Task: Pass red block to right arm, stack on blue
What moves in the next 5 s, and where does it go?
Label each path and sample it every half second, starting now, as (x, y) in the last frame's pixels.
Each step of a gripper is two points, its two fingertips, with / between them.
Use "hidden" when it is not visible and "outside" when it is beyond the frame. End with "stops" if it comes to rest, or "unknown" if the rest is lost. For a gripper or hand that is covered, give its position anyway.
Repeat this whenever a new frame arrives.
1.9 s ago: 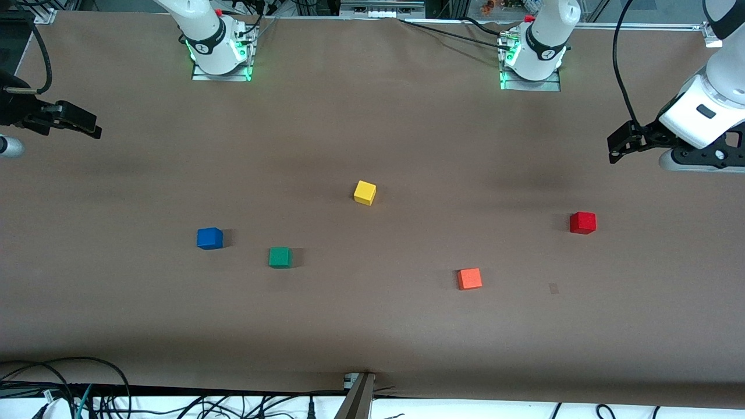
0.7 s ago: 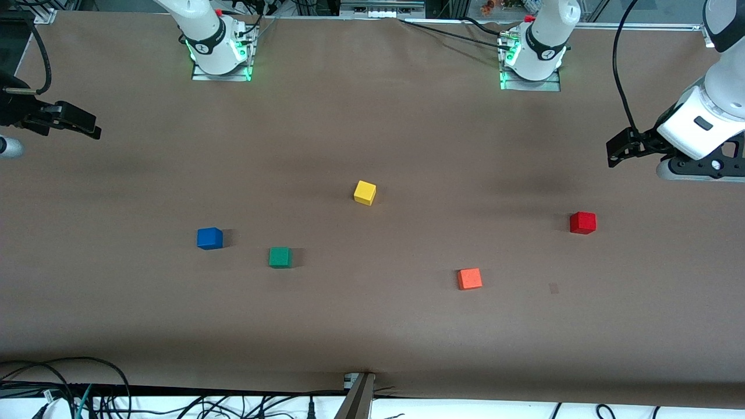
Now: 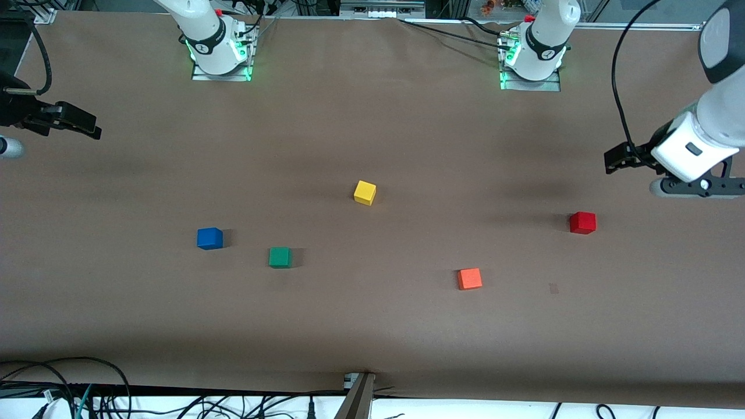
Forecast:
red block: (583, 222) (583, 222) (583, 222) (583, 222) (583, 224) (583, 234) (569, 248) (539, 248) (507, 246) (456, 239) (396, 228)
robot's left gripper: (608, 168)/(654, 169) (610, 204)/(649, 203) (584, 222)/(618, 225) (568, 223)/(599, 228) (568, 222)/(591, 226) (575, 233)/(593, 240) (557, 244)/(573, 256) (529, 239)/(542, 253) (501, 239)/(510, 257) (447, 227)/(450, 250) (389, 219)/(390, 244)
robot's right gripper: (50, 131)/(97, 135) (52, 133)/(98, 136) (51, 133)/(98, 136) (51, 133)/(98, 137) (51, 133)/(98, 137) (52, 133)/(98, 137) (58, 139)/(104, 142) (75, 157)/(119, 159) (121, 180)/(162, 180) (210, 199)/(241, 196) (281, 206)/(295, 206)

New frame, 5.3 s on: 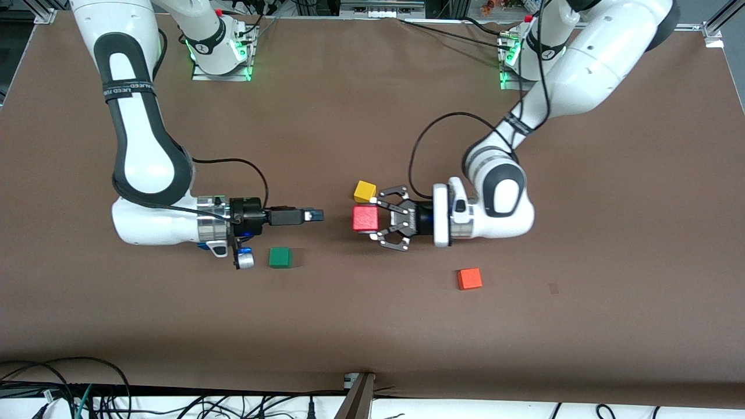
red block: (365, 218) (347, 211) (342, 208) (333, 201) (328, 197) (325, 194) (325, 193) (324, 192) (323, 192) (315, 194) (286, 200)
robot's left gripper: (359, 208)/(359, 232) (338, 200)/(339, 224) (334, 200)/(335, 224) (325, 190)/(325, 215) (320, 185)/(320, 210) (318, 183)/(318, 209) (318, 182)/(318, 208) (316, 181)/(316, 207) (316, 181)/(316, 206) (324, 177)/(325, 221) (374, 204)/(374, 245)
robot's right gripper: (312, 212)/(321, 214) (326, 216)/(335, 218) (328, 217)/(337, 218) (340, 218)/(346, 219) (343, 218)/(346, 218) (328, 218)/(336, 218) (323, 207)/(332, 207) (323, 195)/(334, 194) (328, 192)/(335, 193) (324, 192)/(331, 193) (292, 201)/(302, 201)

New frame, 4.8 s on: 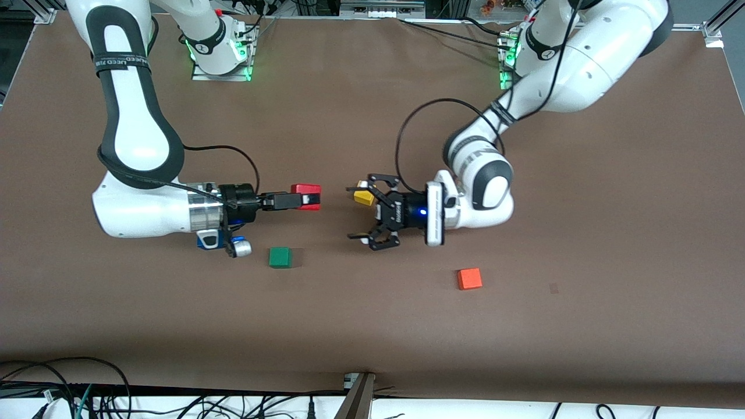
red block: (306, 197) (260, 205) (240, 216) (219, 228) (206, 234) stops
robot's left gripper: (347, 192)/(348, 235) (406, 213)/(405, 252) (468, 213)/(464, 247) (564, 203)/(561, 233) (609, 187)/(617, 216) (630, 169)/(666, 190) (632, 184)/(679, 181) (631, 174)/(676, 169) (629, 165)/(675, 163) (629, 166)/(676, 166) (628, 160)/(675, 162)
robot's right gripper: (311, 197)/(319, 197) (255, 208)/(271, 206) (202, 236)/(223, 233) (197, 236)/(217, 234) (197, 234)/(216, 233) (190, 234)/(208, 232) (192, 235)/(210, 233) (193, 236)/(212, 233) (185, 243)/(211, 238) (155, 239)/(191, 234) (114, 218)/(153, 214)

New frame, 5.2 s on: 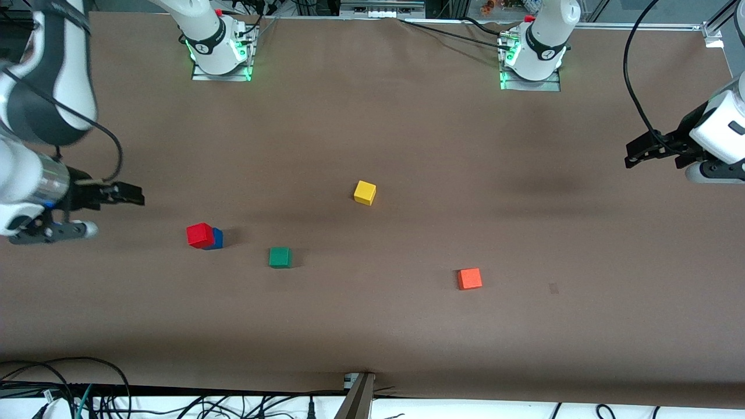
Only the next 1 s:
robot's right gripper: (100, 204)/(140, 200) (41, 161)/(86, 158) (33, 124)/(80, 120)

